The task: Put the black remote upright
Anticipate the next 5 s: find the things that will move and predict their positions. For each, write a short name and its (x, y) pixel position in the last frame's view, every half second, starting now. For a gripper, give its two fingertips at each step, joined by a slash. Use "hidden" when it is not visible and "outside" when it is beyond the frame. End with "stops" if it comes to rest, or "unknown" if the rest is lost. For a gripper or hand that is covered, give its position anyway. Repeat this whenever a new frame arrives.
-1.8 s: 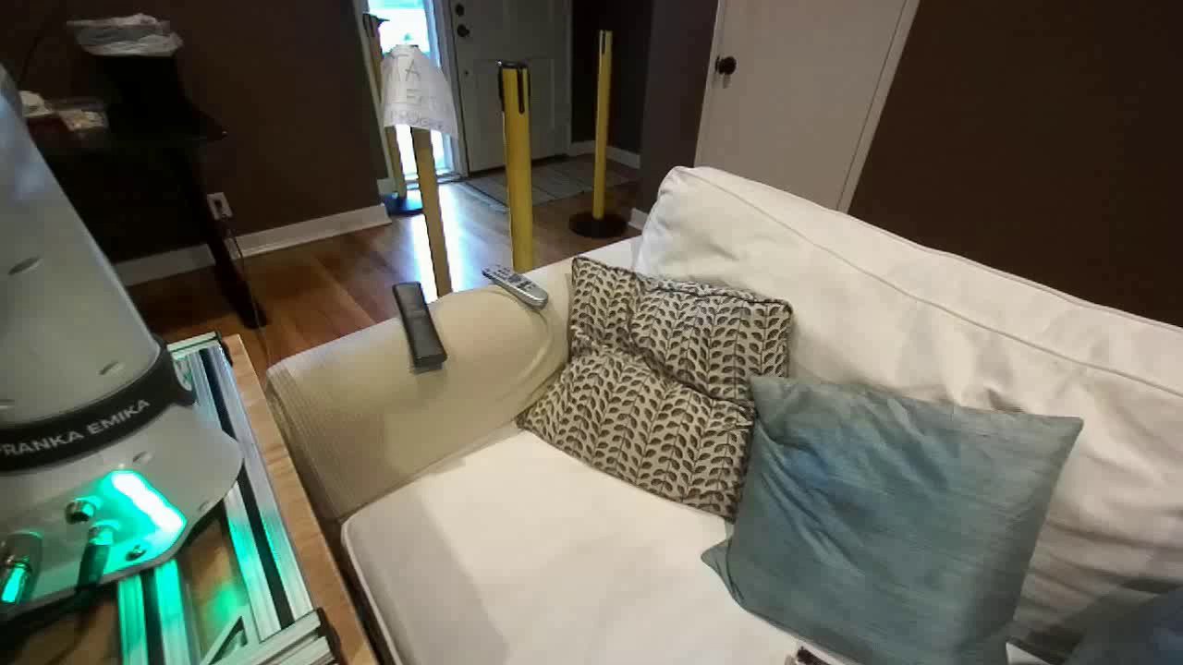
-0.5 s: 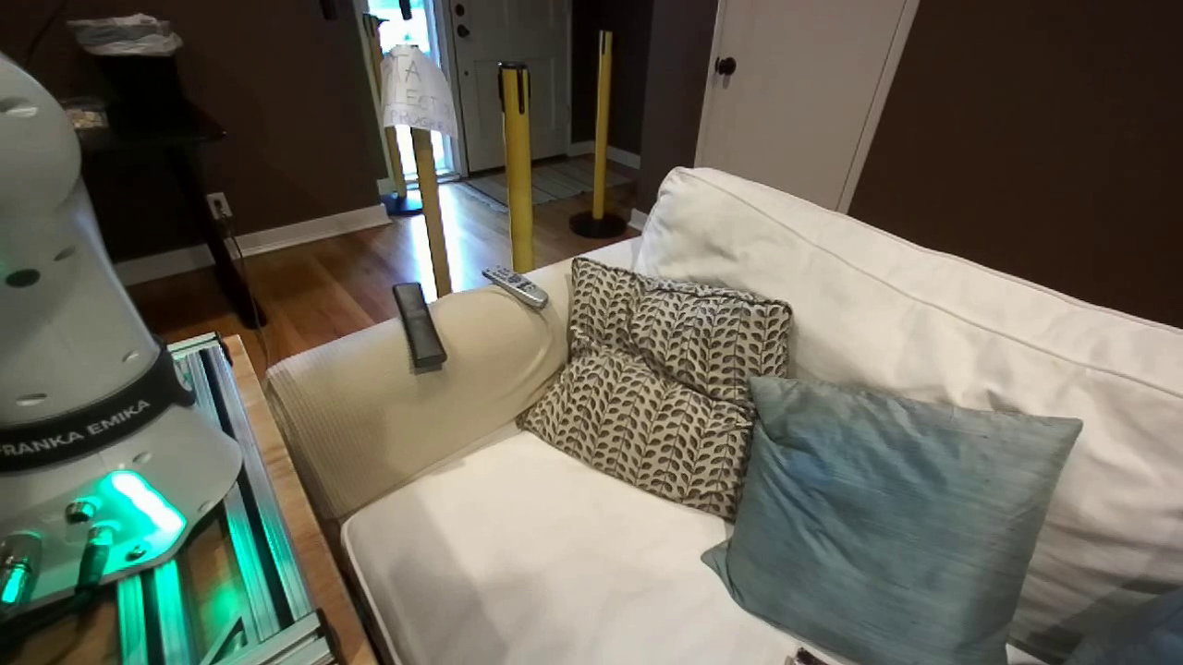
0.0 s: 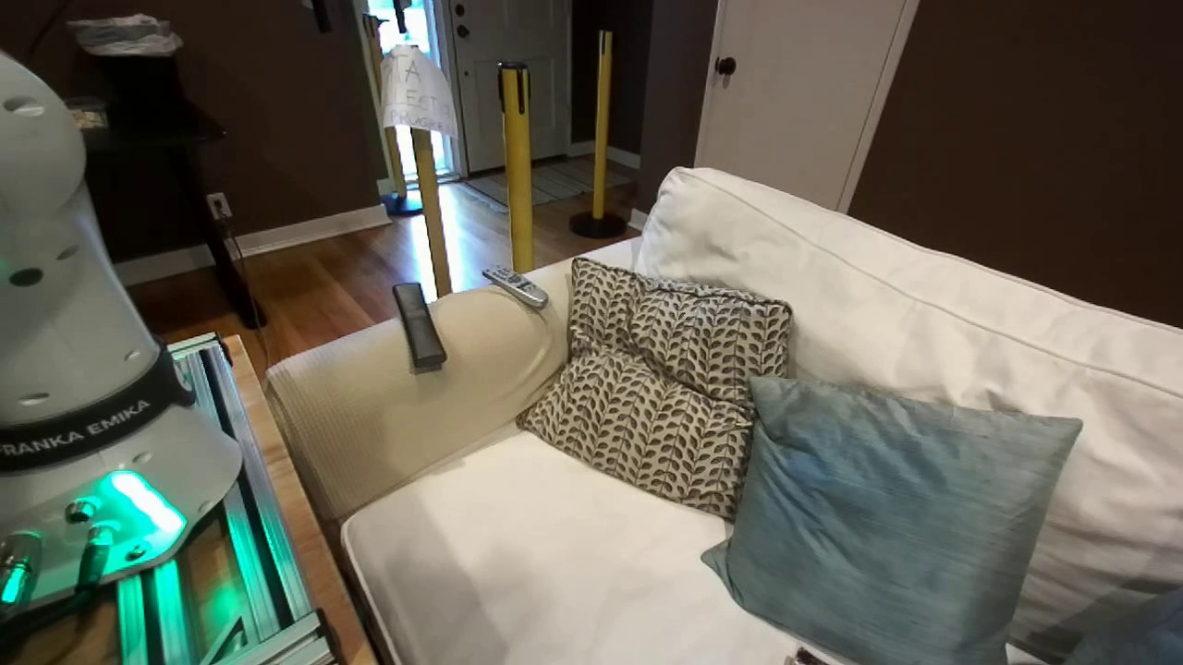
gripper: (404, 31)/(332, 31) (398, 59)/(325, 57) (386, 109)/(317, 105) (377, 126)/(310, 121) (387, 142)/(324, 143) (405, 161)/(349, 170) (408, 173)/(353, 182) (413, 205)/(361, 212) (415, 239)/(364, 243) (417, 257)/(367, 262) (416, 272)/(366, 276)

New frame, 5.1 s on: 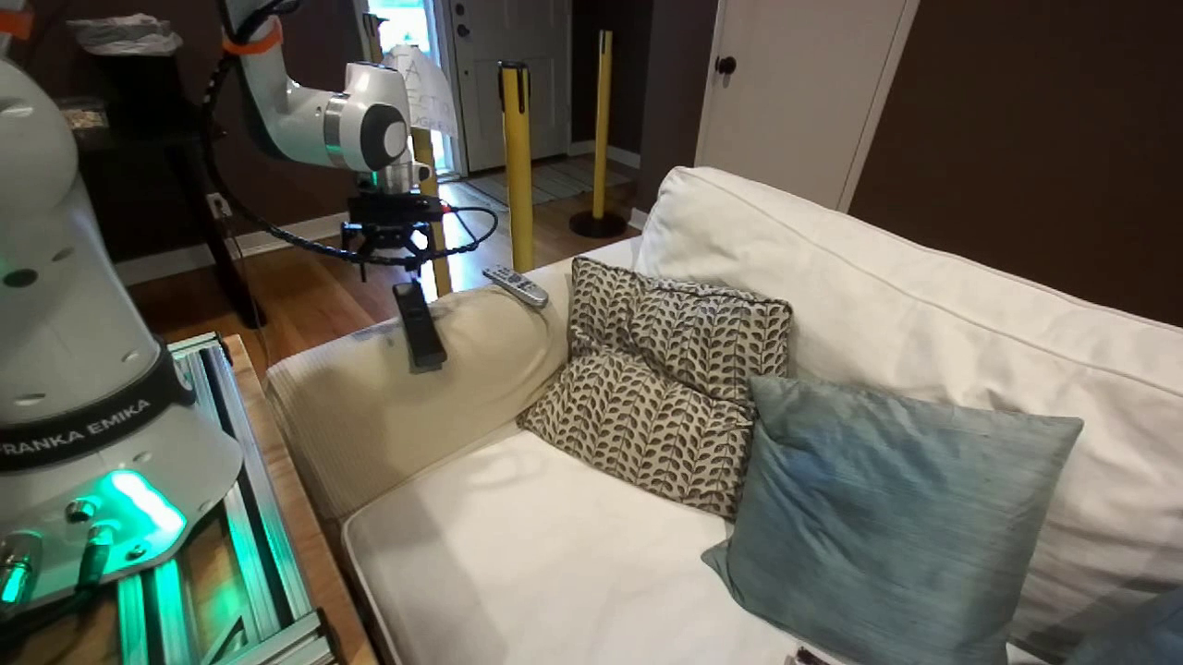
black remote: (420, 325) (420, 325) (420, 325) (420, 325) (420, 325) (420, 325) (420, 325) (429, 318) (437, 300) (437, 279) (433, 260)
gripper: (418, 274)/(367, 278) (432, 280)/(383, 286) (434, 286)/(386, 291) (434, 289)/(386, 294) (433, 291)/(385, 296) (435, 292)/(387, 297) (430, 294)/(397, 298) (435, 285)/(406, 288) (441, 262)/(413, 267) (437, 237)/(408, 244) (428, 212)/(399, 220)

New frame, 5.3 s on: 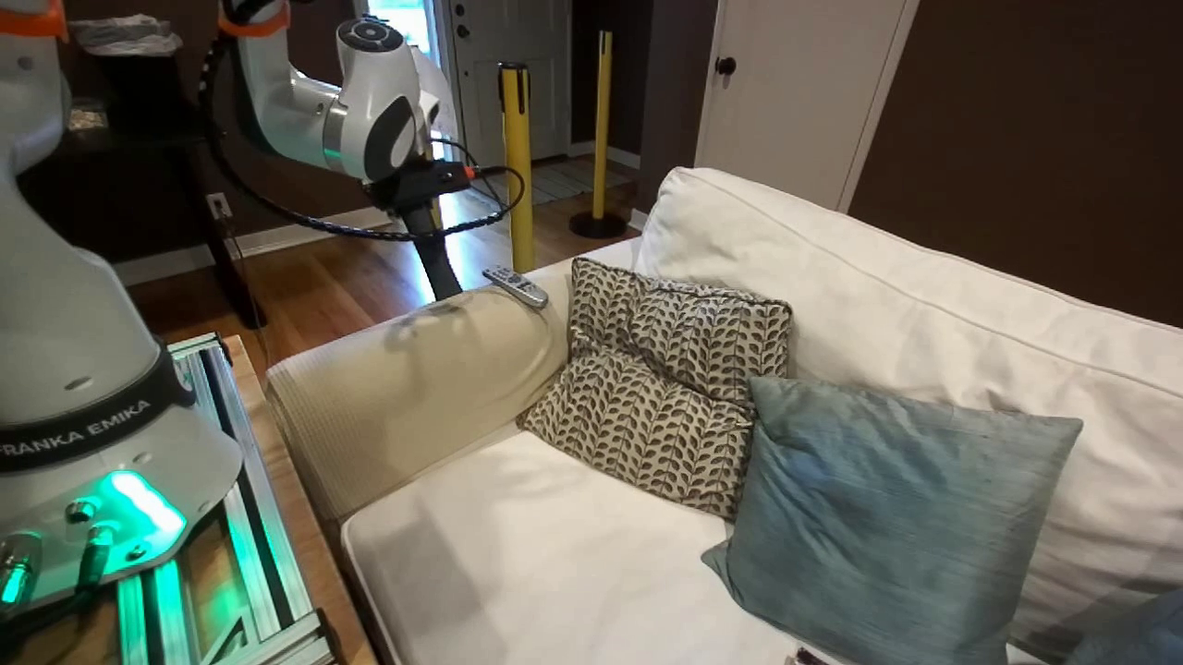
black remote: (431, 253) (434, 252) (433, 254) (431, 257) (435, 266) (439, 271) (437, 272) (434, 272) (429, 275) (424, 280) (423, 283)
gripper: (427, 204)/(398, 212) (429, 202)/(401, 212) (422, 203)/(394, 214) (418, 203)/(390, 214) (424, 218)/(396, 229) (431, 223)/(402, 232) (438, 227)/(409, 236) (447, 235)/(417, 241) (446, 247)/(415, 249) (446, 263)/(414, 262) (441, 275)/(409, 272)

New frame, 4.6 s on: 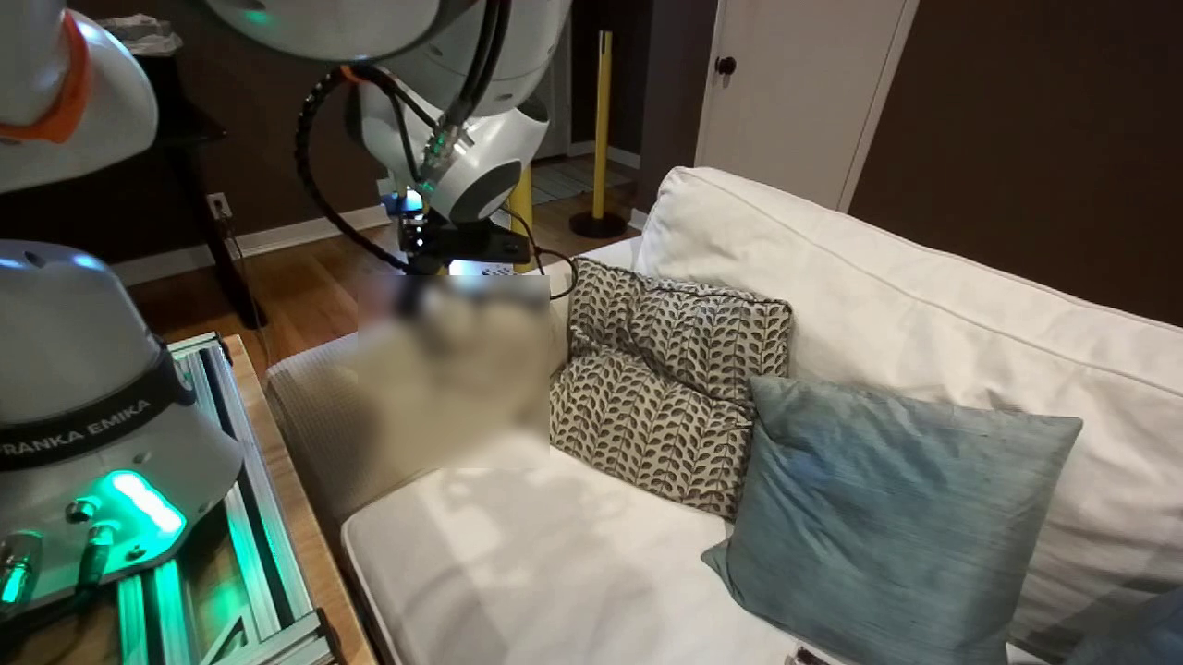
black remote: (423, 281) (423, 283) (422, 285) (423, 294) (431, 306) (437, 313) stops
gripper: (445, 266)/(414, 264) (441, 276)/(409, 274) (445, 291)/(414, 290) (449, 304)/(418, 306) (453, 322)/(421, 323) (466, 328)/(435, 331) (471, 331)/(442, 335) (480, 331)/(439, 337) (484, 318)/(437, 326) (470, 278)/(421, 285) (453, 248)/(399, 249)

